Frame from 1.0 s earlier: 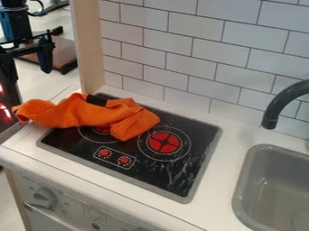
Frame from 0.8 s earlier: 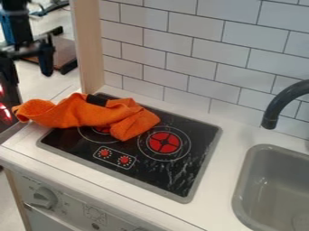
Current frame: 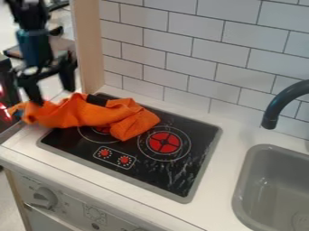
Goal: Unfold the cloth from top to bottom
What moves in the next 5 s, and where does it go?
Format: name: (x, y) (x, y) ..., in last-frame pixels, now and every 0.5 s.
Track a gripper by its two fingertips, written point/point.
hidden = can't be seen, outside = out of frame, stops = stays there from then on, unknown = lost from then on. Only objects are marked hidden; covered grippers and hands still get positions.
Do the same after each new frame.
orange cloth: (89, 116) (88, 116) (88, 116) (88, 116) (88, 116) (88, 116) (88, 114) (88, 112) (83, 121) (77, 131) (76, 134)
black robot gripper: (39, 105)/(70, 92) (73, 90)/(98, 76) (91, 95)/(112, 82) (90, 104)/(108, 93) (93, 107)/(104, 103) (96, 112)/(102, 109) (97, 107)/(101, 104) (97, 99)/(101, 97) (84, 125)/(89, 121) (68, 159)/(74, 153) (63, 164)/(76, 156)

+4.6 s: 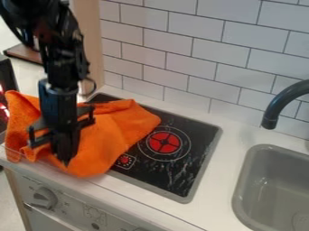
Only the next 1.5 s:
black robot gripper: (65, 165)/(70, 159) (62, 164)/(78, 155) (59, 162)/(85, 151) (56, 160)/(91, 147)

